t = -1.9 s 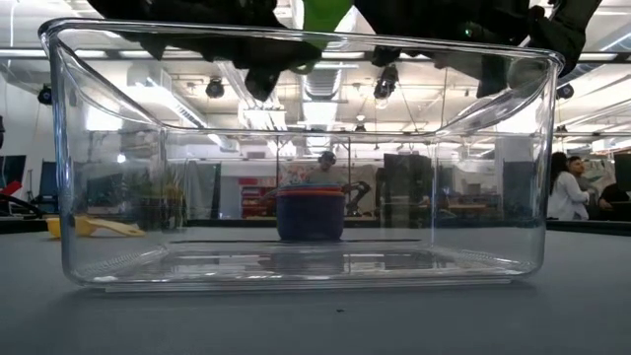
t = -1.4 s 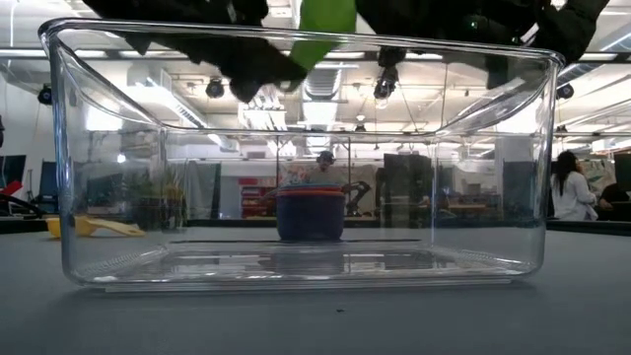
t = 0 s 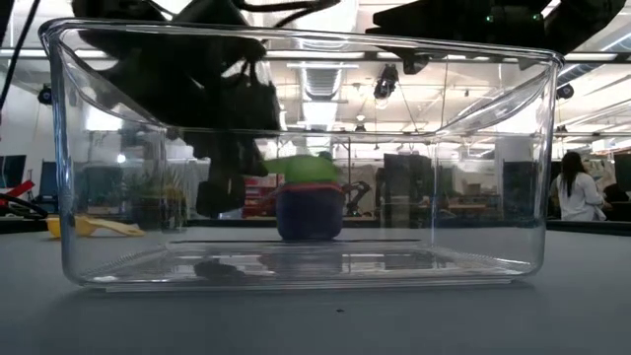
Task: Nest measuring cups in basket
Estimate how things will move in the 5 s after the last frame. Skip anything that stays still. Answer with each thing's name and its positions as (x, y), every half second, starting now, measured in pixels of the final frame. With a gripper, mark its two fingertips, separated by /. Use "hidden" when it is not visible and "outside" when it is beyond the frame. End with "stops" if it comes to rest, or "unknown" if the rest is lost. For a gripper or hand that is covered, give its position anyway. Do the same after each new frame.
green measuring cup: (304, 172) (306, 178) (307, 185) (306, 194) stops
robot's left gripper: (265, 170)/(265, 170) (266, 176)/(266, 182) (252, 136)/(253, 158) (247, 136)/(247, 152) (221, 130)/(210, 127) (56, 128)/(36, 110) outside outside outside outside outside
robot's right gripper: (372, 22)/(366, 35) (373, 22)/(366, 35) (373, 27)/(366, 40) (373, 26)/(366, 40) (374, 33)/(367, 46) (374, 33)/(367, 45) (374, 33)/(367, 45) (374, 33)/(367, 45) stops

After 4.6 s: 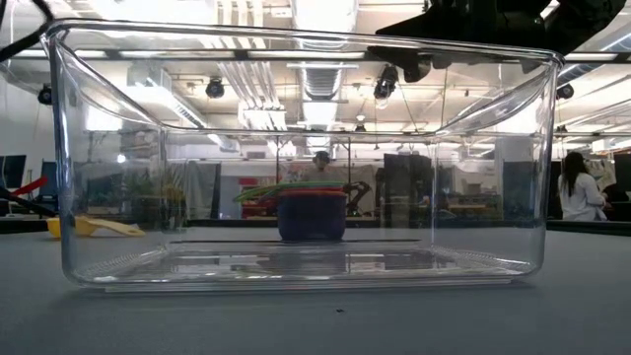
blue measuring cup: hidden hidden hidden (270, 115) (288, 145) (306, 175) (314, 186) stops
robot's left gripper: outside (18, 135)/(18, 135) (176, 121)/(176, 121) (263, 134)/(263, 134) (300, 163)/(300, 163) (296, 176)/(298, 176) (279, 160)/(289, 158) (259, 140)/(269, 134) (247, 167)/(254, 158) (244, 175)/(247, 168) (249, 208)/(254, 206)
robot's right gripper: (375, 38)/(367, 49) (375, 38)/(367, 49) (375, 38)/(367, 49) (376, 41)/(368, 51) (377, 44)/(369, 55) (378, 51)/(370, 62) (379, 53)/(371, 64) (395, 126)/(390, 129) (395, 145)/(395, 145) (364, 192)/(364, 192) (341, 195)/(341, 195)

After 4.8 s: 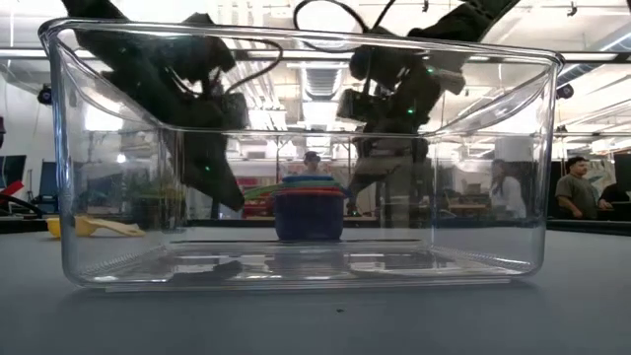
yellow measuring cup: (85, 227) (85, 227) (85, 227) (85, 227) (85, 227) (80, 227) (68, 227) (56, 228) (49, 228) (80, 218) (181, 160)
robot's left gripper: (239, 208)/(242, 204) (258, 199)/(265, 196) (270, 194)/(277, 192) (200, 168)/(205, 166) (109, 188)/(111, 191) (106, 205)/(114, 210) (105, 232)/(108, 238) (60, 199)/(62, 207) (71, 221)/(75, 228) (77, 226)/(77, 226) (188, 153)/(188, 153)
robot's right gripper: (350, 192)/(350, 192) (325, 195)/(325, 195) (308, 186)/(308, 186) (339, 151)/(339, 151) (374, 137)/(374, 137) (381, 131)/(381, 131) (377, 127)/(377, 127) stops

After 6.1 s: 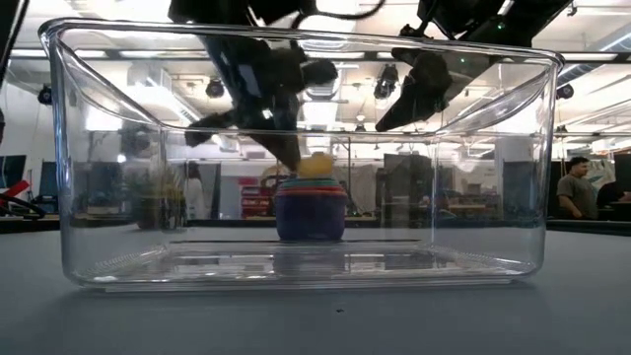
green measuring cup: (311, 194) (311, 194) (311, 194) (311, 194) (311, 194) (312, 194) (320, 190) (333, 185) (335, 189) (341, 189) (315, 163)
blue measuring cup: (310, 187) (310, 187) (310, 187) (310, 187) (310, 187) (312, 187) (320, 184) (333, 179) (335, 183) (341, 183) hidden
yellow measuring cup: (310, 168) (304, 177) (300, 183) (303, 183) (306, 182) (308, 182) (316, 179) (330, 175) (332, 180) (338, 179) (347, 191)
purple measuring cup: (311, 217) (311, 217) (311, 217) (311, 217) (311, 217) (313, 217) (321, 214) (334, 208) (334, 213) (339, 212) (310, 174)
red-orange measuring cup: (311, 203) (311, 203) (311, 203) (311, 203) (311, 203) (313, 203) (321, 200) (334, 195) (335, 198) (340, 198) (310, 168)
teal measuring cup: (311, 198) (311, 198) (311, 198) (311, 198) (311, 198) (313, 198) (321, 195) (334, 189) (335, 193) (341, 193) hidden
robot's left gripper: (295, 165)/(295, 165) (296, 172)/(292, 174) (293, 162)/(267, 175) (295, 172)/(265, 186) (308, 188)/(277, 202) (309, 194)/(279, 206) (293, 224)/(273, 230) (299, 203)/(286, 206) (296, 207)/(287, 209) (292, 200)/(285, 203) (283, 151)/(280, 151)
robot's right gripper: (378, 129)/(378, 129) (378, 129)/(378, 129) (378, 129)/(378, 129) (378, 129)/(378, 129) (379, 111)/(379, 111) (382, 109)/(382, 109) (382, 109)/(382, 109) (384, 112)/(384, 112) (386, 116)/(386, 116) (390, 112)/(390, 112) (405, 94)/(405, 94)

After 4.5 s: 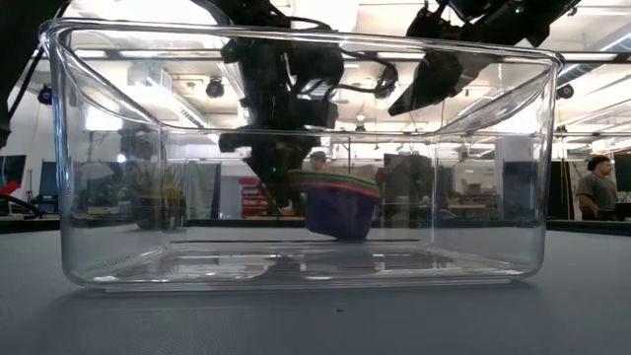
green measuring cup: (341, 189) (315, 163) (383, 219) (382, 218) (383, 224) (381, 225) (380, 225) (380, 226) (380, 226) (379, 224) (374, 218)
blue measuring cup: (341, 183) hidden (321, 228) stops
yellow measuring cup: (338, 179) (347, 191) hidden hidden hidden hidden hidden hidden hidden hidden hidden
purple measuring cup: (339, 212) (310, 174) (286, 197) (287, 198) (291, 201) (274, 203) (276, 211) (281, 217) stops
red-orange measuring cup: (340, 198) (310, 168) (289, 185) (290, 185) (286, 187) (276, 191) (276, 198) stops
teal measuring cup: (341, 193) hidden (292, 182) (293, 182) (289, 183) (278, 186) (276, 192) stops
robot's left gripper: (292, 200)/(285, 203) (283, 151)/(280, 151) (269, 160)/(269, 161) (271, 163)/(271, 163) (245, 173)/(244, 174) (233, 167)/(233, 168) (226, 187)/(222, 196) (210, 196)/(194, 219) (200, 152)/(193, 162) (216, 102)/(214, 97) (222, 118)/(221, 115)
robot's right gripper: (390, 112)/(390, 112) (405, 94)/(405, 94) (409, 109)/(409, 109) (410, 110)/(410, 110) (407, 109)/(407, 109) (398, 95)/(398, 95) (399, 97)/(399, 97) (401, 102)/(401, 102) (422, 154)/(420, 155) (431, 217)/(418, 214) (411, 230)/(402, 221)

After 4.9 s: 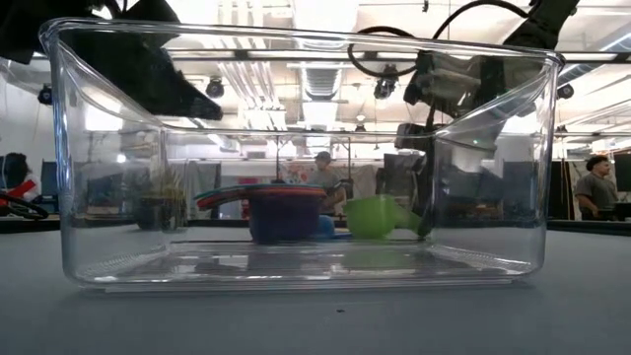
green measuring cup: (376, 217) (369, 222) (385, 223) (385, 226) (385, 223) (404, 221) (402, 224) (399, 225) (394, 222) (386, 220) (378, 218)
blue measuring cup: (318, 228) (318, 228) (318, 228) (318, 228) (318, 228) hidden hidden (308, 230) stops
robot's left gripper: (221, 116)/(220, 112) (235, 113)/(235, 110) (235, 113)/(235, 111) (238, 113)/(238, 111) (238, 114)/(239, 112) (237, 116)/(238, 114) stops
robot's right gripper: (418, 233)/(406, 225) (402, 222)/(399, 218) (427, 220)/(424, 217) (390, 164)/(390, 170) (378, 213)/(381, 221) (353, 229)/(356, 237) (346, 218)/(348, 225) (360, 230)/(353, 223) (349, 223)/(341, 212) (350, 230)/(341, 218) (340, 234)/(333, 225)

